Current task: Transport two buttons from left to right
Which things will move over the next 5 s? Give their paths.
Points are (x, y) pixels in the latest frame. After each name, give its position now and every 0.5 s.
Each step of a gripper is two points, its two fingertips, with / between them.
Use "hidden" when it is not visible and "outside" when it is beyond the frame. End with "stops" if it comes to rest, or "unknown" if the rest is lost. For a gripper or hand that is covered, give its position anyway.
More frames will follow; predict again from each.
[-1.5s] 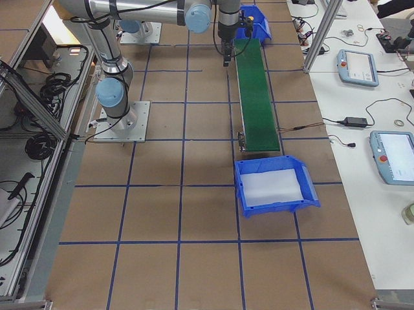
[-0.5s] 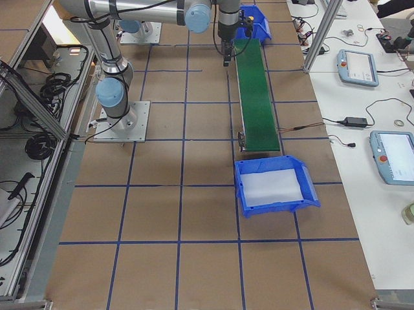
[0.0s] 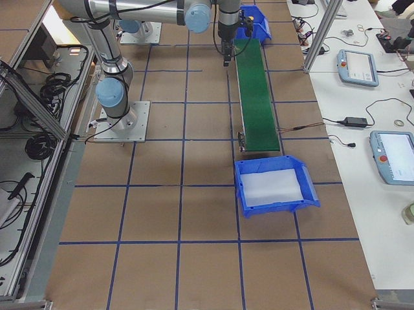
robot's left gripper: outside outside outside outside outside outside/(229, 2) (237, 6)/(236, 15) (237, 14)/(237, 22) (237, 17)/(236, 24) stops

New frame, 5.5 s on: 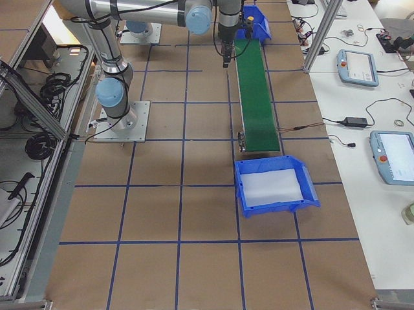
robot's left gripper: (239, 15)/(239, 19) (243, 2)/(243, 6) (249, 11)/(250, 14) (248, 24)/(250, 27) (245, 31)/(245, 35) (246, 31)/(246, 35) (246, 31)/(246, 35) (246, 32)/(246, 36) (247, 24)/(248, 31) (238, 5)/(239, 12) outside/(216, 5)

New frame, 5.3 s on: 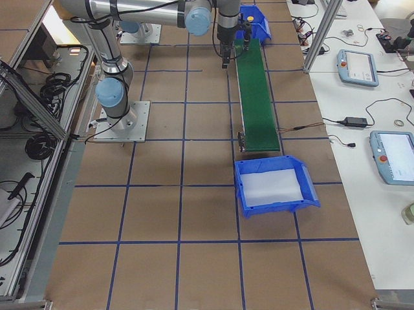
red push button: (246, 45) (246, 46) (247, 47) (247, 48) (247, 49) (247, 50) (248, 52) (248, 53) (248, 55) stops
robot's left gripper: outside/(213, 6) outside/(218, 6) outside/(240, 4) (244, 7)/(245, 14) (250, 16)/(251, 22) (250, 17)/(251, 23) (252, 15)/(253, 19) (252, 2)/(253, 5) (249, 12)/(251, 16) (246, 29)/(247, 32) (246, 29)/(247, 33)

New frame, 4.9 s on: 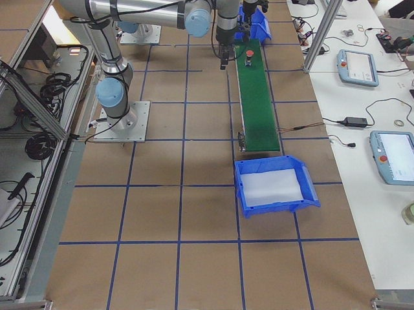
red push button: (248, 57) (249, 59) (249, 61) (249, 62) (250, 64) (250, 66) (250, 67) (250, 69) (251, 71) stops
robot's left gripper: (246, 30)/(246, 34) (247, 30)/(247, 34) (246, 31)/(247, 35) (246, 22)/(247, 30) (233, 9)/(234, 17) outside/(216, 6) stops
robot's right gripper: (221, 56)/(223, 69) (221, 56)/(223, 69) (221, 56)/(223, 69) (221, 56)/(223, 69) (221, 56)/(223, 69) (221, 56)/(223, 69) (222, 56)/(224, 69) (224, 55)/(225, 69) (223, 51)/(224, 65) (218, 44)/(221, 56) (219, 48)/(221, 61)

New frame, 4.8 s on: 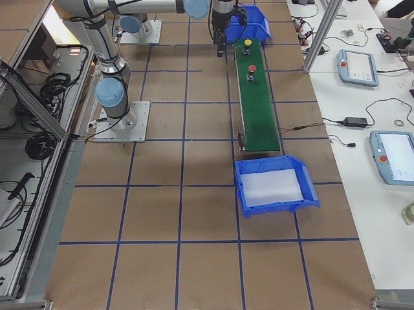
red push button: (251, 73) (251, 75) (251, 76) (251, 78) (252, 79) (252, 81) (252, 83) (252, 85) (253, 86) stops
yellow push button: (247, 47) (248, 48) (248, 50) (248, 51) (248, 53) (248, 54) (248, 56) (249, 57) (249, 59) stops
robot's right gripper: (216, 44)/(220, 56) (222, 51)/(224, 64) (224, 51)/(225, 64) (224, 51)/(226, 64) (224, 52)/(226, 65) (229, 61)/(231, 75) (247, 83)/(250, 97) (254, 91)/(257, 106) (256, 93)/(260, 108) (254, 90)/(259, 104) (253, 91)/(256, 105)

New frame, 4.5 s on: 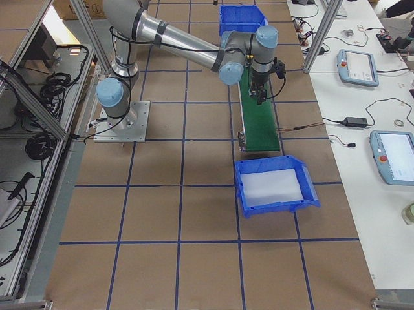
red push button: (253, 88) (253, 89) (253, 91) (253, 93) (253, 95) (254, 96) (254, 98) (255, 99) (256, 101) (259, 103) (261, 118)
yellow push button: (249, 60) (249, 61) (250, 63) (250, 64) (250, 65) (250, 67) (250, 68) (251, 70) (251, 71) stops
robot's right gripper: (254, 90)/(259, 104) (253, 91)/(256, 105) (253, 90)/(256, 104) (254, 88)/(256, 103) (254, 89)/(257, 103) (256, 87)/(258, 101) (256, 88)/(259, 101) (255, 91)/(258, 104) (254, 96)/(255, 105) (258, 97)/(259, 103) (262, 111)/(263, 117)

